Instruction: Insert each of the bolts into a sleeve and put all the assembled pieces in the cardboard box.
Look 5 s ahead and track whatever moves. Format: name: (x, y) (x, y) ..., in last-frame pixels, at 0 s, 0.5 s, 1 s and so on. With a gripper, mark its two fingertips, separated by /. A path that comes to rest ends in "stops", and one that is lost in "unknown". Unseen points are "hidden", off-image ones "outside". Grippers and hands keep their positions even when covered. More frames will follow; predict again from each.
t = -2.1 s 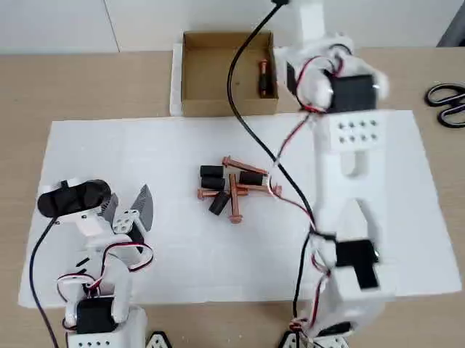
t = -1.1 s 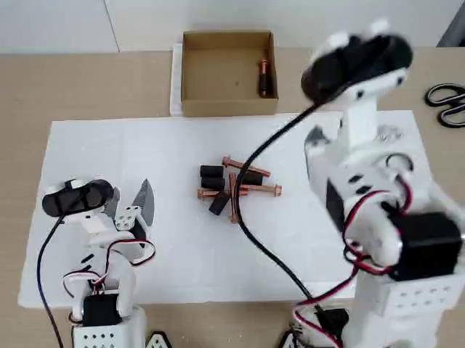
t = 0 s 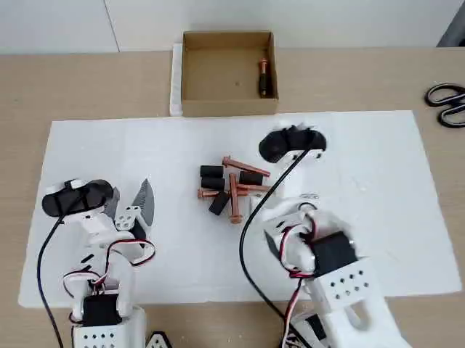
right gripper: (258, 194)/(279, 186) (234, 194)/(254, 184) (227, 181)/(247, 173) (219, 187)/(239, 179) (217, 191)/(236, 183) (215, 195)/(234, 187) (214, 198)/(232, 191) (214, 199)/(232, 194) (214, 202)/(232, 198) (213, 202)/(231, 201) (208, 200)/(227, 202)

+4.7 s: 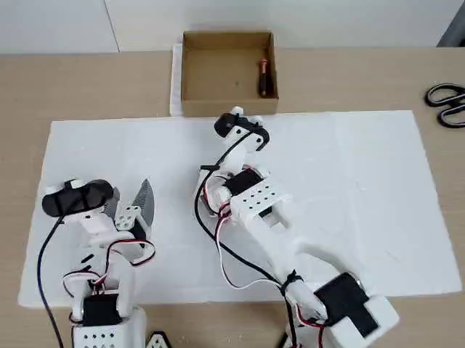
right gripper: (211, 201)/(230, 201) (205, 199)/(226, 203) (202, 197)/(225, 204) (204, 198)/(226, 205) (206, 199)/(227, 207) (211, 201)/(228, 207) (247, 194)/(261, 198) (284, 193)/(298, 195) (289, 203)/(304, 204) stops

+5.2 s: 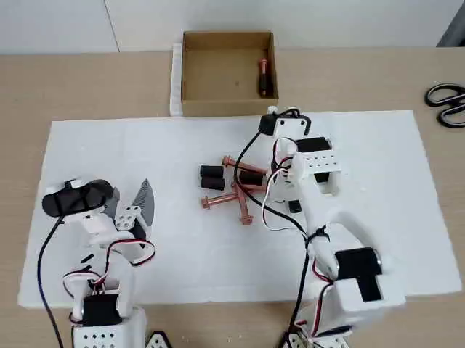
black sleeve: (294, 203) (295, 203) (310, 196) (324, 190) (327, 189) (330, 189) (389, 203) stops
left gripper: (116, 187)/(147, 178) (116, 187)/(147, 178) (116, 182)/(148, 174) (116, 178)/(149, 170) (105, 159)/(140, 151) (177, 159)/(203, 167) (205, 176)/(225, 190) (214, 183)/(235, 194) (224, 190)/(246, 197) (228, 192)/(247, 198) (231, 193)/(246, 197)
right gripper: (286, 204)/(302, 202) (288, 204)/(303, 202) (302, 196)/(318, 196) (316, 189)/(333, 190) (319, 188)/(336, 189) (322, 188)/(339, 189) (381, 200)/(397, 205) stops

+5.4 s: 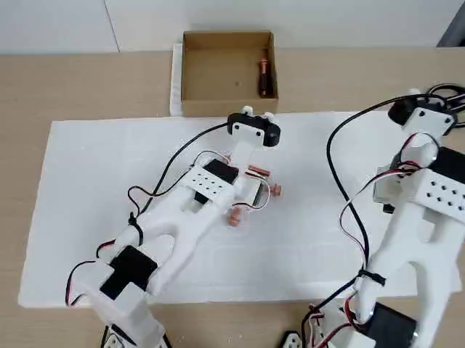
black sleeve: (390, 204) (390, 204) (382, 205) (378, 205) (369, 202) (360, 199) (360, 199) (360, 199) (360, 199) (357, 198) (354, 197)
copper bolt: (238, 200) (236, 198) (228, 197) hidden hidden hidden (163, 202) (164, 202) (164, 202) (164, 202) hidden
left gripper: (234, 194)/(245, 197) (233, 193)/(242, 196) (226, 189)/(235, 194) (195, 174)/(204, 181) (154, 161)/(163, 167) (149, 186)/(158, 192) (153, 204)/(164, 212) (154, 197)/(170, 208) (155, 196)/(173, 208) (158, 197)/(171, 206) (164, 195)/(172, 201)
right gripper: (382, 201)/(398, 206) (382, 201)/(398, 206) (374, 203)/(390, 208) (370, 203)/(386, 207) (361, 199)/(377, 203) (352, 198)/(368, 201) (352, 198)/(368, 201) (352, 197)/(368, 200) (352, 197)/(368, 200) (349, 197)/(365, 200) (346, 195)/(362, 198)

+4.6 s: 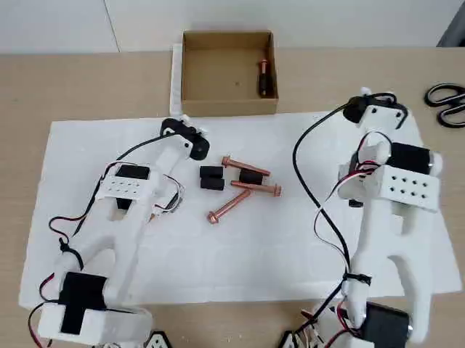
black sleeve: (357, 198) (353, 196) hidden hidden hidden hidden hidden (354, 183) hidden hidden hidden
copper bolt: (164, 202) hidden hidden (160, 160) (170, 184) (170, 193) (171, 188) (155, 162) (154, 150) (157, 142) (168, 139)
left gripper: (158, 197)/(170, 206) (165, 194)/(173, 200) (162, 167)/(171, 172) (161, 151)/(170, 156) (169, 179)/(178, 183) (170, 186)/(178, 191) (169, 181)/(178, 186) (155, 151)/(164, 155) (153, 138)/(163, 141) (155, 132)/(166, 134) (165, 129)/(177, 131)
right gripper: (349, 196)/(365, 199) (345, 195)/(361, 198) (345, 191)/(362, 193) (344, 188)/(362, 189) (344, 188)/(362, 189) (344, 189)/(362, 189) (343, 190)/(361, 190) (344, 185)/(363, 183) (321, 195)/(339, 190) (293, 209)/(309, 202) (264, 219)/(280, 210)

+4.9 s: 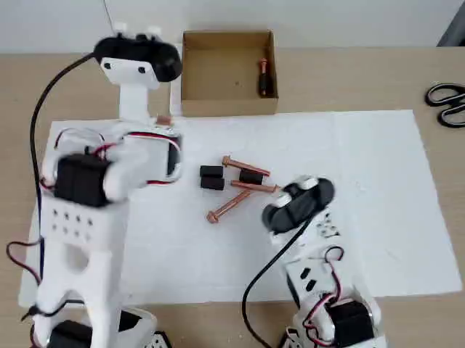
black sleeve: hidden hidden (242, 204) (245, 205) (250, 206) (251, 208) hidden hidden hidden (251, 208) (279, 192)
copper bolt: (160, 136) (201, 150) (219, 139) (227, 137) (240, 150) (244, 160) (250, 175) (250, 186) (248, 192) (249, 200) (279, 186)
left gripper: (157, 126)/(169, 128) (197, 142)/(210, 144) (215, 129)/(229, 129) (224, 124)/(238, 123) (236, 138)/(251, 138) (240, 149)/(255, 149) (246, 164)/(261, 165) (245, 176)/(260, 178) (241, 181)/(261, 189) (207, 159)/(249, 172) (136, 167)/(181, 164)
right gripper: (270, 220)/(286, 211) (243, 216)/(259, 207) (231, 207)/(248, 199) (234, 205)/(252, 197) (240, 210)/(257, 201) (242, 211)/(259, 202) (243, 210)/(260, 202) (243, 210)/(260, 202) (241, 209)/(258, 200) (240, 204)/(258, 198) (269, 182)/(287, 179)

